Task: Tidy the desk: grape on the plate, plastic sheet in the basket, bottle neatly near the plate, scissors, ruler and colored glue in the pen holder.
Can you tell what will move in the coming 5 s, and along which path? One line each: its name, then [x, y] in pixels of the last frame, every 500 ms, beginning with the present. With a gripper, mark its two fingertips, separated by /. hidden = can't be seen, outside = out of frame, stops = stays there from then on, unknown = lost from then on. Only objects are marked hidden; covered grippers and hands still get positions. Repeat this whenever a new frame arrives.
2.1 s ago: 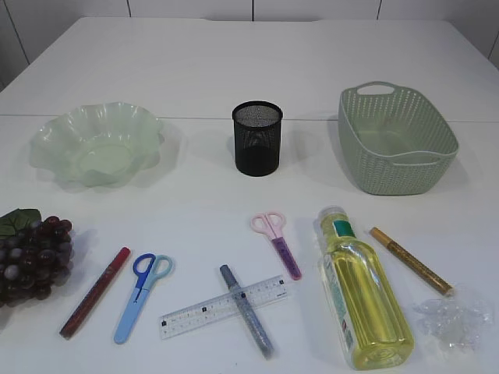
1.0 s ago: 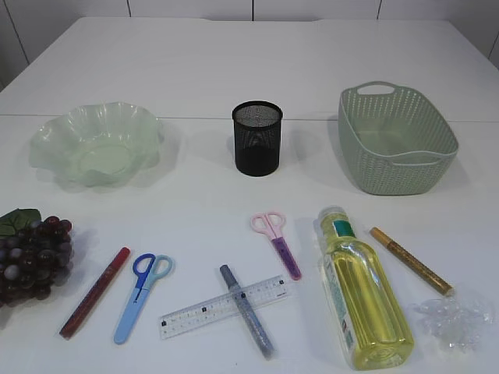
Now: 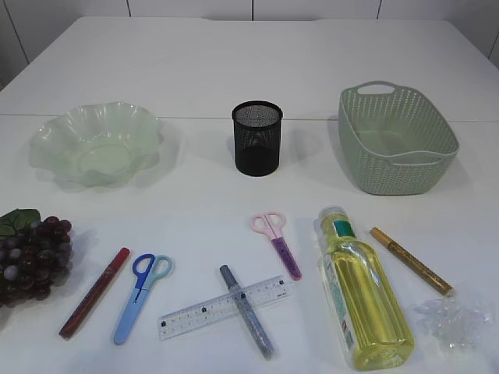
bunch of purple grapes: [30, 259] [30, 259] [30, 259] [30, 259] [30, 259] [30, 260] [28, 263] [29, 263] [21, 230] [14, 149] [25, 84]
robot's left gripper: outside outside outside outside/[35, 223] [24, 245]/[63, 246] [25, 252]/[63, 254] [35, 259]/[61, 261] [42, 260]/[51, 261] [29, 222]/[38, 223] outside [10, 10]/[18, 10]

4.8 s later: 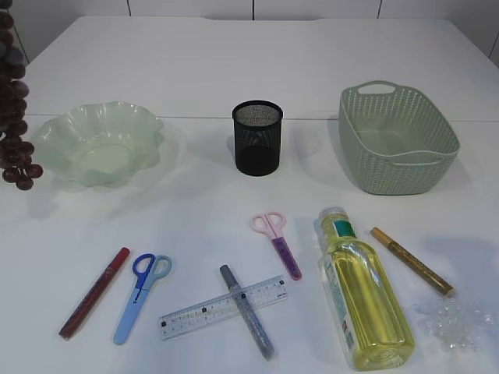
bunch of purple grapes: [9, 93] [58, 65] [79, 104] [103, 140] stops
robot's left gripper: outside [53, 12]/[61, 12] [92, 75]/[104, 76] [78, 104]/[113, 107] [49, 101]/[83, 105] [8, 149]/[44, 151] outside outside stops
robot's right gripper: outside outside outside outside outside outside [480, 308]/outside [452, 316]/[489, 293] [443, 324]/[480, 301] [448, 331]/[471, 318] [455, 332]/[468, 324]

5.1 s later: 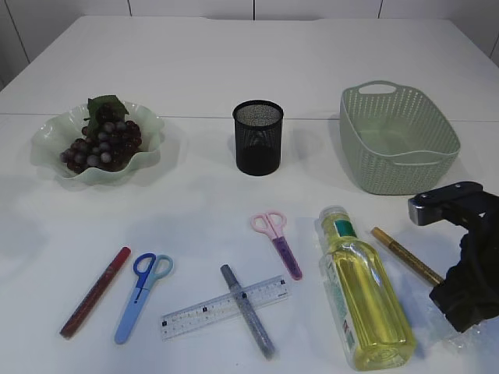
crumpled clear plastic sheet: [455, 325] [455, 279] [432, 133] [409, 124] [399, 136] [399, 150] [399, 150] [399, 150] [399, 150] hidden hidden
robot's left gripper: outside outside outside outside outside outside outside outside/[10, 179] outside/[11, 177] outside/[11, 177] outside/[16, 172]
robot's right gripper: [456, 329]/[468, 321] [456, 283]/[469, 276] [431, 134]/[446, 130] [407, 98]/[421, 96] [384, 111]/[419, 107] [398, 107]/[438, 105] [432, 137]/[478, 137] [483, 208]/outside [425, 193]/[469, 191] [365, 205]/[408, 204] [344, 258]/[387, 252]

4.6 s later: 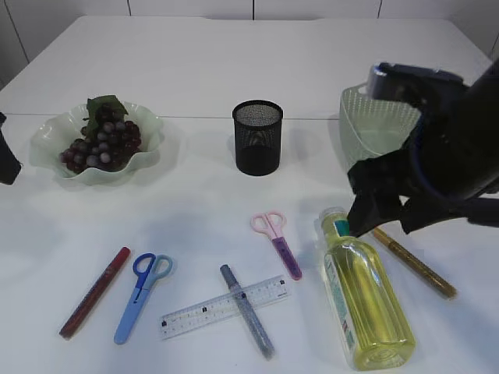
bottle of yellow liquid: [363, 293] [363, 293] [363, 293] [363, 293] [363, 293] [364, 292] [366, 289] [360, 258] [343, 209] [296, 165] [248, 121]
robot's left gripper: outside/[12, 176] outside/[19, 174] outside/[22, 175] outside/[22, 174] outside/[22, 174] outside/[22, 174] outside/[21, 174] outside/[21, 174] outside/[20, 174] outside/[21, 173] outside/[25, 154]
robot's right gripper: [354, 226]/[399, 223] [338, 265]/[383, 259] [322, 243]/[375, 234] [326, 270]/[377, 259] [328, 290]/[378, 278] [331, 290]/[372, 280] [334, 288]/[369, 280] [336, 245]/[371, 236] [294, 201]/[327, 191] [207, 125]/[232, 116] [176, 56]/[199, 42]

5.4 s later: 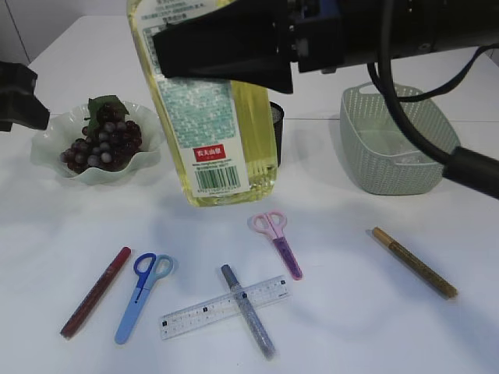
bottle of yellow liquid: [207, 82] [212, 68] [224, 62] [242, 62] [257, 63] [255, 65] [255, 62] [254, 60] [252, 57] [255, 55] [257, 55]
robot's left gripper: [17, 123]/[47, 121] [45, 138]/[74, 139] [92, 74]/[115, 70] [148, 105]/[165, 109] [125, 97]/[129, 97] [130, 115]/[131, 123] [171, 111]/[179, 128] [176, 97]/[191, 112] [207, 112]/[215, 119] [225, 100]/[234, 107] [244, 87]/[253, 95]
robot's right gripper: [163, 41]/[185, 25] [163, 19]/[187, 6] [173, 13]/[200, 0] outside [223, 21]/[239, 6] [220, 23]/[233, 10] [218, 14]/[232, 3] [217, 7]/outside [217, 4]/outside stops

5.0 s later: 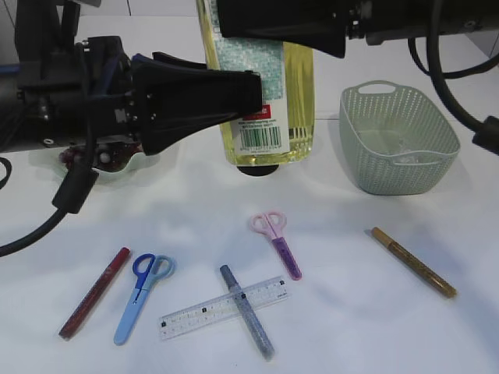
bottle of yellow liquid: [257, 55] [257, 55] [257, 55] [257, 55] [257, 56] [258, 65] [258, 68] [255, 67] [255, 67] [255, 67] [243, 64]
robot's left gripper: [244, 87]/[253, 95] [288, 78]/[302, 86] [298, 86]/[309, 93] [299, 85]/[308, 91] [300, 85]/[308, 91] [298, 103]/[307, 114] [296, 106]/[306, 117] [295, 105]/[306, 116] [293, 106]/[305, 116] [291, 107]/[303, 118] [242, 86]/[254, 92]
robot's right gripper: [218, 4]/outside [218, 4]/outside [219, 4]/outside [219, 5]/outside [217, 6]/outside outside outside outside outside outside [422, 9]/[464, 5]

